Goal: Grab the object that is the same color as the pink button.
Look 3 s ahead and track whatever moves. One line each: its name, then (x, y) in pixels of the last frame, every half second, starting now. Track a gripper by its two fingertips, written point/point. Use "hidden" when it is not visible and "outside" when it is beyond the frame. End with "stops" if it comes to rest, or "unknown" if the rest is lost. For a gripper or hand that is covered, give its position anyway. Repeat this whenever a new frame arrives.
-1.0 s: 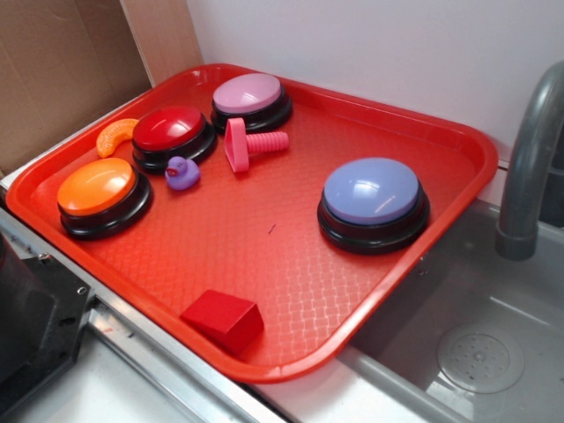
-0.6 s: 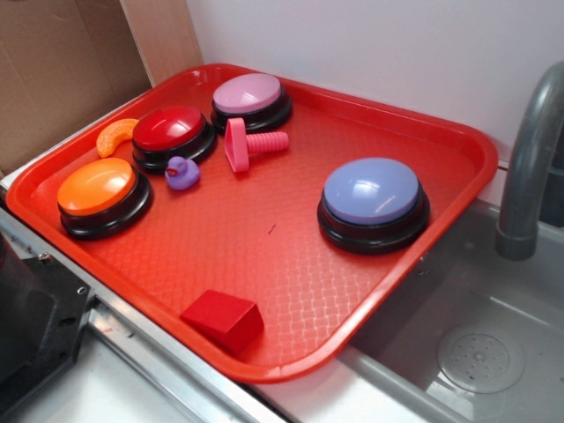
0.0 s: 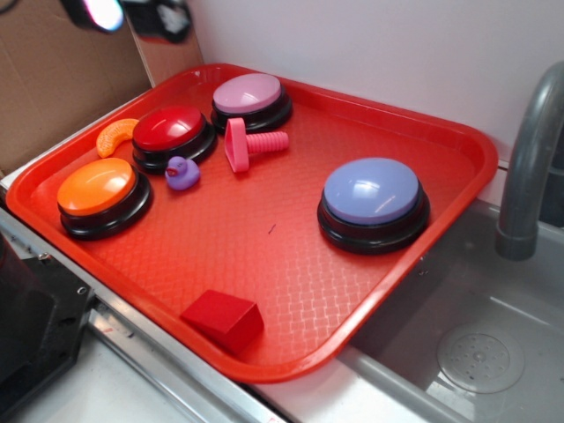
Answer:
pink plastic toy bolt: (253, 144) (253, 144) (255, 144) (261, 144) (261, 113) (260, 74) (260, 50)
robot's right gripper: (118, 32)/(172, 38) (207, 106)/(273, 105) (222, 148)/(286, 147) (240, 158)/(282, 157) (245, 156)/(275, 157) (254, 114)/(284, 118) (209, 44)/(237, 46)

